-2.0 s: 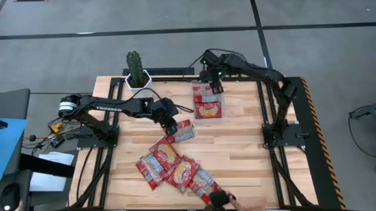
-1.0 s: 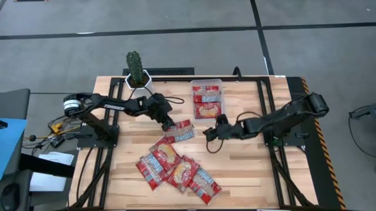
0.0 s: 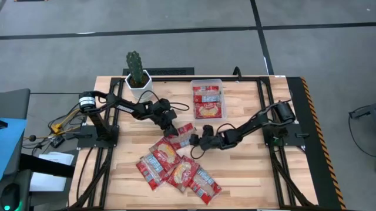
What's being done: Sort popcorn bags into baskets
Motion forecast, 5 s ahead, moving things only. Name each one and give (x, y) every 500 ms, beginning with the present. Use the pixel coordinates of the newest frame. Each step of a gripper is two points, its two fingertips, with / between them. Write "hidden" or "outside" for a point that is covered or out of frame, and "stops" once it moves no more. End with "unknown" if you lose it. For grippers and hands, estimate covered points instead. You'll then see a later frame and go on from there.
red popcorn bag: (181, 136) (183, 136) (185, 136) (185, 132) (194, 111) (206, 92) (210, 95) (211, 102) (210, 106) stops
robot's left gripper: (177, 133)/(178, 136) (179, 135)/(180, 139) (179, 139)/(179, 142) (178, 136)/(178, 138) (174, 124)/(172, 127) (174, 121)/(173, 123) (175, 114)/(176, 116) (175, 115)/(176, 117) (175, 114)/(176, 116) (174, 115)/(175, 117) (156, 135)/(158, 138)
robot's right gripper: (189, 138)/(195, 140) (184, 132)/(190, 133) (183, 133)/(185, 133) (182, 137)/(183, 137) (195, 106)/(196, 105) (211, 91)/(211, 90) (208, 96)/(208, 95) (210, 105)/(209, 104) (212, 111)/(211, 110) (210, 104)/(207, 97) (204, 111)/(205, 105)

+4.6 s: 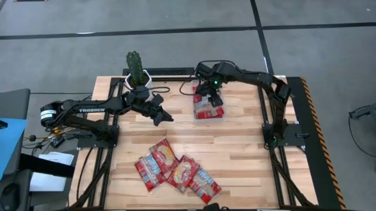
red popcorn bag: (164, 155) (164, 155) (164, 155) (164, 155) (167, 152) (169, 150) (170, 149) (172, 148) (187, 129) (202, 111) (211, 102)
red popcorn bag: (150, 173) (150, 173) (150, 173) (150, 173) (155, 175) (157, 172) (158, 168) (159, 164) stops
robot's left gripper: (173, 117)/(174, 120) (150, 139)/(153, 142) (144, 151)/(147, 154) (153, 164)/(156, 164) (160, 164)/(163, 164) (164, 157)/(167, 158) (167, 155)/(169, 155) (168, 156)/(171, 156) (171, 148)/(173, 149) (172, 143)/(174, 144) (174, 140)/(176, 141)
robot's right gripper: (210, 102)/(207, 95) (203, 119)/(204, 113) (187, 150)/(188, 142) (179, 146)/(182, 141) (176, 144)/(181, 139) (173, 146)/(178, 143) (174, 148)/(177, 145) (175, 144)/(175, 144) (178, 120)/(178, 120) (205, 93)/(205, 93) (216, 99)/(216, 99)

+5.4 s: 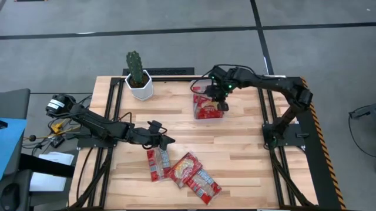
robot's left gripper: (174, 140)/(176, 140) (174, 139)/(175, 140) (174, 139)/(177, 140) (176, 140)/(178, 142) (173, 147)/(175, 149) (172, 156)/(174, 158) (165, 163)/(167, 165) (152, 168)/(154, 169) (155, 172)/(158, 172) (146, 165)/(151, 165) (146, 164)/(150, 165)
robot's right gripper: (212, 102)/(212, 101) (210, 101)/(209, 98) (207, 100)/(206, 98) (208, 104)/(208, 102) (208, 101)/(208, 98) (205, 101)/(205, 98) (204, 109)/(204, 107) (201, 106)/(201, 104) (187, 134)/(189, 131) (175, 147)/(181, 143) (172, 154)/(178, 152)

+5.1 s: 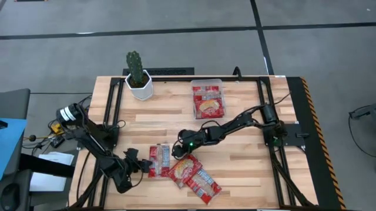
red popcorn bag: (159, 161) (166, 161) (168, 159) (169, 157) (173, 149) (173, 130) (174, 118) (181, 112) (194, 103) (208, 94) (212, 91)
red popcorn bag: (184, 170) (185, 170) (186, 169) (186, 169) (190, 166) stops
robot's left gripper: (149, 164)/(153, 164) (160, 162)/(165, 162) (166, 153)/(170, 153) (169, 153)/(172, 153) (174, 147)/(175, 147) (177, 125)/(177, 125) (174, 113)/(174, 114) (178, 114)/(178, 114) (180, 115)/(181, 116) (182, 110)/(182, 113) (183, 107)/(184, 108)
robot's right gripper: (172, 155)/(178, 152) (174, 153)/(181, 151) (174, 152)/(181, 150) (174, 149)/(181, 146) (179, 139)/(186, 134) (184, 126)/(191, 120) (183, 115)/(188, 107) (181, 114)/(184, 107) (183, 113)/(183, 112) (200, 92)/(200, 92) (216, 80)/(216, 80)

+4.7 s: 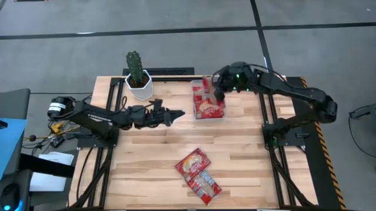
red popcorn bag: (193, 165) (193, 165) (193, 165) (193, 165) (193, 165) (193, 165) (193, 165) (193, 165) (190, 164) (182, 159) (180, 158)
robot's left gripper: (183, 111)/(184, 112) (183, 108)/(184, 109) (182, 102)/(183, 103) (181, 102)/(182, 103) (181, 102)/(182, 103) (180, 118)/(181, 119) (176, 140)/(179, 143) (174, 145)/(177, 147) (182, 157)/(185, 160) (186, 163)/(189, 166) (186, 161)/(189, 163)
robot's right gripper: (213, 83)/(213, 83) (212, 83)/(213, 83) (207, 83)/(207, 82) (203, 87)/(203, 86) (198, 93)/(199, 86) (204, 103)/(206, 96) (221, 144)/(225, 139) (211, 162)/(217, 159) (199, 165)/(205, 164) (190, 155)/(195, 154) (187, 151)/(191, 150)

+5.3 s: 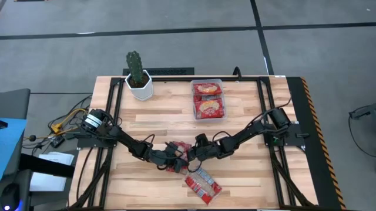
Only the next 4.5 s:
red popcorn bag: (179, 158) (183, 157) (183, 155) (183, 154) (185, 154) (186, 153) (186, 152) (189, 145) (198, 129) (207, 112)
robot's left gripper: (187, 161)/(190, 164) (189, 166)/(191, 168) (193, 156)/(194, 157) (177, 162)/(179, 163) (174, 159)/(179, 159) (179, 154)/(184, 153) (179, 153)/(184, 152) (184, 152)/(187, 151) (192, 148)/(193, 147) (194, 137)/(192, 136)
robot's right gripper: (187, 150)/(190, 149) (189, 147)/(189, 146) (192, 131)/(192, 131) (195, 137)/(199, 134) (189, 150)/(195, 145) (187, 148)/(193, 143) (188, 148)/(191, 146) (190, 144)/(190, 144) (192, 135)/(192, 135) (205, 105)/(205, 105)

